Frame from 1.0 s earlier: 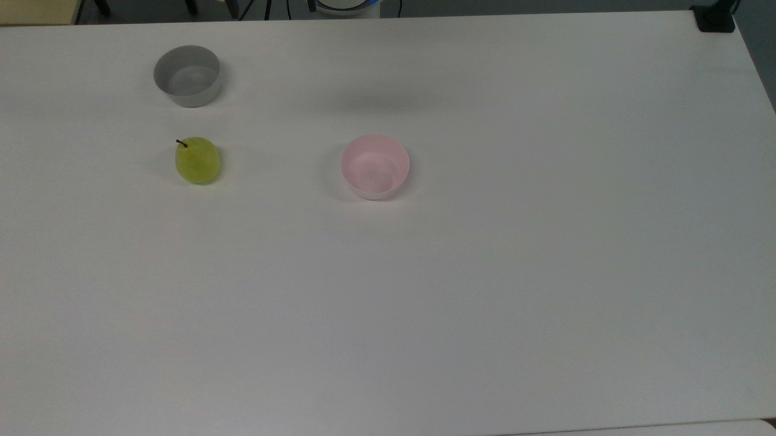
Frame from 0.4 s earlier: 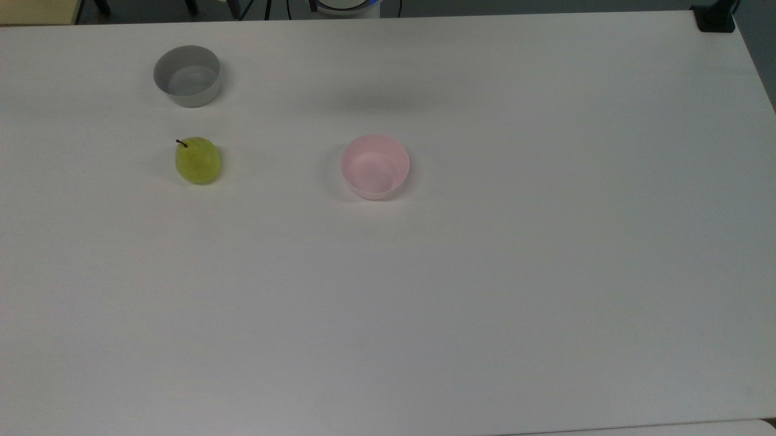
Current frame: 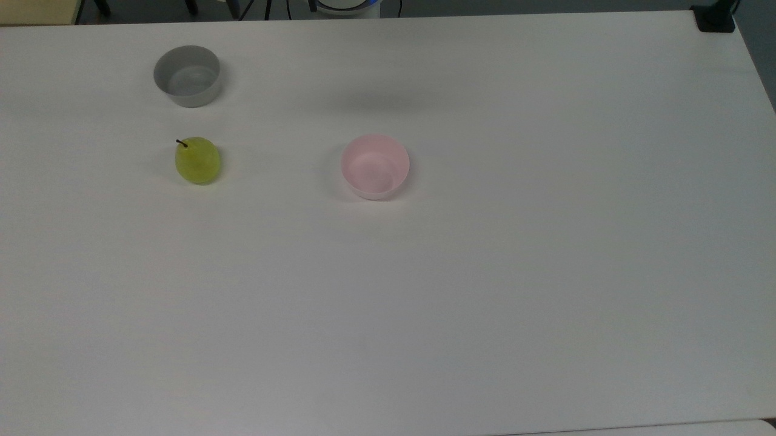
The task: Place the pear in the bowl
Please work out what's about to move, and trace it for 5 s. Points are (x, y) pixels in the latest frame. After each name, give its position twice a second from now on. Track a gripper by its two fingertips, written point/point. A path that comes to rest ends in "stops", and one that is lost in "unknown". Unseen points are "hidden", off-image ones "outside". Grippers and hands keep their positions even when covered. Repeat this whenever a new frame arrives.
green pear: (198, 161) (198, 161) (198, 161) (198, 161) (198, 161) (198, 161) (197, 160) (196, 158) (193, 137) (193, 91) (222, 51)
gripper: (239, 17)/(310, 16) (221, 22)/(293, 12) (165, 21)/(237, 12) (149, 79)/(213, 74) (152, 119)/(211, 118) (158, 144)/(212, 144) (170, 157)/(215, 158) (176, 160)/(211, 160) (171, 139)/(208, 139) (168, 86)/(208, 84) (191, 44)/(235, 40)

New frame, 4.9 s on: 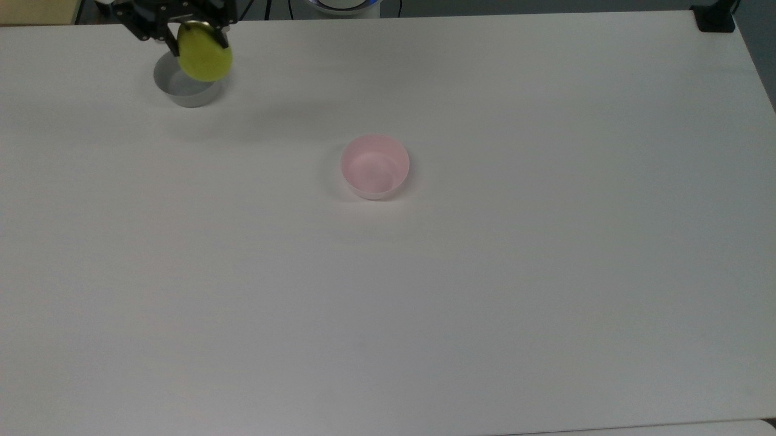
green pear: (204, 53) (279, 46) (341, 74) (372, 116) (383, 146) (381, 163) stops
gripper: (181, 50)/(224, 46) (251, 33)/(296, 29) (327, 89)/(369, 84) (357, 130)/(395, 125) (366, 164)/(402, 159) (364, 179)/(399, 174) (354, 182)/(404, 175) (343, 171)/(398, 166) (312, 104)/(374, 105) (280, 29)/(346, 34) (237, 10)/(304, 17)

